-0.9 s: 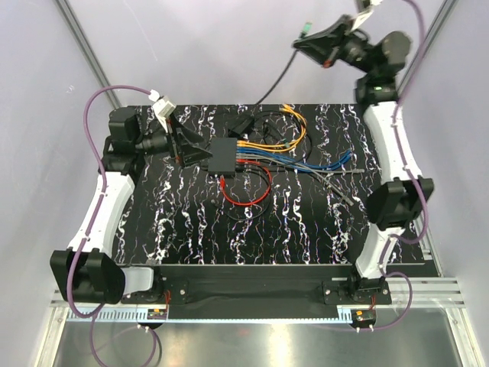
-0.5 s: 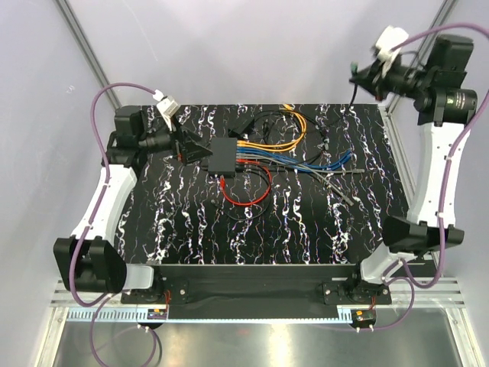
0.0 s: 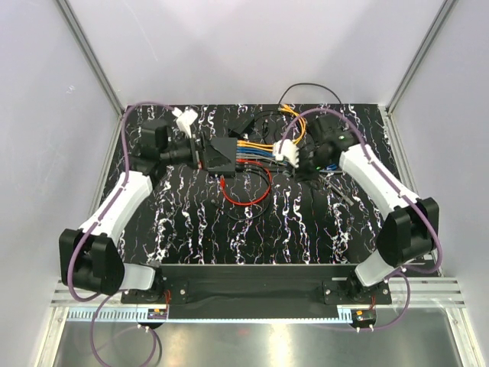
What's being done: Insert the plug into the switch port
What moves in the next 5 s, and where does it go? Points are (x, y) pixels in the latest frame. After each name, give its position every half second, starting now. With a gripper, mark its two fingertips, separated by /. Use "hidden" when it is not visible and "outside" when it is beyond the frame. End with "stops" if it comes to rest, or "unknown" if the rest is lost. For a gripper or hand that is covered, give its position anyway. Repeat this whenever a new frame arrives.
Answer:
left gripper: (231, 161)/(222, 153) (245, 174)/(237, 166) (253, 181)/(247, 171) (255, 182)/(250, 172) (255, 180)/(251, 171) (256, 179)/(252, 173) (257, 183)/(253, 176) (258, 186)/(254, 180) (258, 191)/(255, 186) (255, 204)/(255, 200) (254, 208)/(256, 204)
right gripper: (293, 179)/(290, 174) (274, 186)/(273, 181) (257, 190)/(257, 184) (251, 189)/(251, 184) (250, 190)/(250, 185) (253, 196)/(253, 191) (254, 200)/(253, 195) (254, 204)/(253, 198) (256, 206)/(254, 201) (266, 205)/(264, 200) (269, 206)/(266, 201)

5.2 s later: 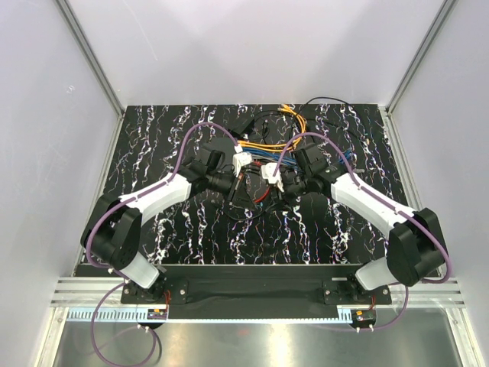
green plug on black cable: (259, 205) (259, 204) (259, 204) hidden hidden (241, 171) (240, 173) stops
left gripper: (254, 208)/(256, 204) (255, 207)/(256, 204) (248, 195)/(247, 190) (222, 159)/(217, 150) (213, 159)/(218, 150) (207, 160)/(219, 152) (206, 162)/(219, 154) (207, 164)/(218, 157) (208, 168)/(217, 160) stops
right gripper: (269, 206)/(266, 202) (265, 206)/(263, 201) (265, 203)/(262, 198) (261, 191)/(258, 187) (251, 179)/(250, 174) (245, 174)/(244, 169) (243, 176)/(243, 171) stops

